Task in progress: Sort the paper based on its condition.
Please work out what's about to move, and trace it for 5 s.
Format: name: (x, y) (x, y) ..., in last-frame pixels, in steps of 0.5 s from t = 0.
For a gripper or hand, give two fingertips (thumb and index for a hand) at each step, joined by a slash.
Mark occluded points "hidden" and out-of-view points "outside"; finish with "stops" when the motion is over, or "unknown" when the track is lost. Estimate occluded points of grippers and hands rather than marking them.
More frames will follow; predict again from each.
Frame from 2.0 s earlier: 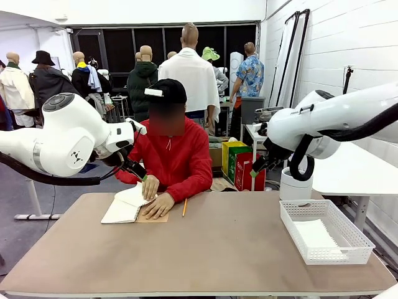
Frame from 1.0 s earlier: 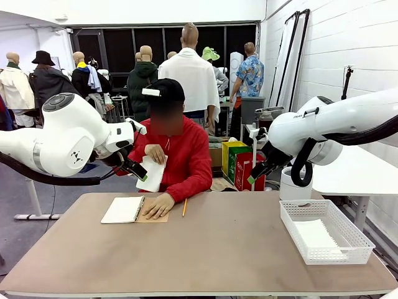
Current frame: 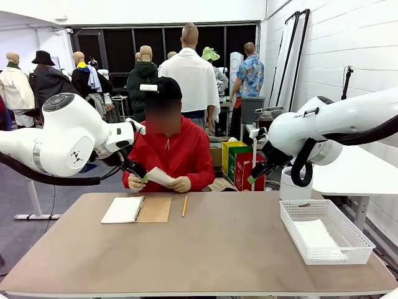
white notebook sheet: (160, 178) (164, 178) (164, 178) (163, 177) (169, 174) (184, 173) (200, 172) (202, 175) (206, 179) (209, 181) (210, 181)
right gripper: (249, 182)/(260, 179) (249, 182)/(260, 179) (249, 182)/(260, 179) (249, 182)/(260, 179) (249, 182)/(260, 179) (249, 182)/(260, 179) (249, 182)/(260, 179) (248, 183)/(260, 181) (247, 182)/(263, 186) (245, 181)/(264, 189) (241, 179)/(261, 190)
hand on the left: (144, 181)/(145, 186) (142, 182)/(144, 187) (144, 183)/(145, 188) (152, 180)/(151, 184) (158, 175)/(157, 179) (157, 175)/(159, 181) (156, 176)/(160, 184) (156, 176)/(160, 184) (159, 179)/(161, 185) (161, 182)/(163, 187) (161, 183)/(163, 187)
hand on the right: (169, 184)/(168, 186) (170, 185)/(172, 188) (171, 186)/(173, 189) (173, 181)/(173, 187) (181, 174)/(178, 182) (191, 175)/(188, 181) (201, 176)/(198, 179) (203, 176)/(200, 180) (205, 179)/(202, 183) (207, 180)/(204, 186) (207, 181)/(204, 186)

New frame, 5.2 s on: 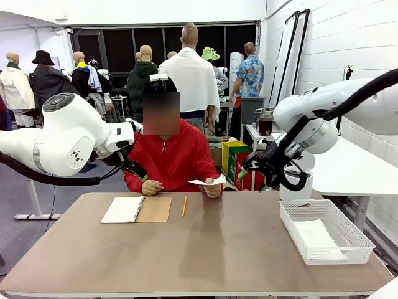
white notebook sheet: (210, 181) (210, 181) (211, 182) (211, 182) (212, 182) (212, 182) (213, 181) (213, 179) (238, 183) (261, 193) (267, 197)
right gripper: (239, 177)/(259, 191) (232, 170)/(248, 191) (228, 169)/(242, 192) (224, 171)/(236, 193) (222, 173)/(230, 189) (220, 176)/(224, 186) (221, 175)/(223, 181) (222, 174)/(223, 176) (245, 173)/(246, 174) (265, 181)/(267, 181) (271, 186)/(273, 186)
hand on the right: (207, 181)/(204, 186) (207, 181)/(203, 186) (207, 181)/(203, 187) (207, 181)/(203, 187) (207, 182)/(204, 187) (208, 182)/(204, 187) (206, 181)/(203, 187) (203, 180)/(202, 188) (193, 189)/(190, 196) (188, 193)/(184, 200) (190, 184)/(191, 191)

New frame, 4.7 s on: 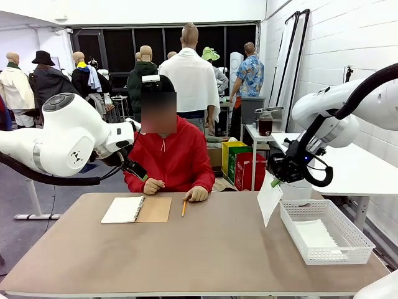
white notebook sheet: (269, 197) (266, 197) (286, 200) (304, 205) (308, 214) (310, 221) (312, 225) (315, 231) (317, 236) stops
right gripper: (272, 186)/(274, 186) (271, 186)/(272, 186) (290, 189)/(292, 189) (307, 194)/(309, 194) (311, 204)/(313, 204) (312, 212)/(314, 211) (315, 218)/(317, 218) (318, 225)/(326, 225) (314, 226)/(335, 227) (311, 223)/(340, 223) (312, 223)/(340, 223)
hand on the left: (164, 182)/(164, 186) (150, 186)/(149, 191) outside outside outside outside outside outside outside outside outside
hand on the right: (188, 193)/(183, 200) (192, 178)/(195, 184) outside outside outside outside outside outside outside outside outside

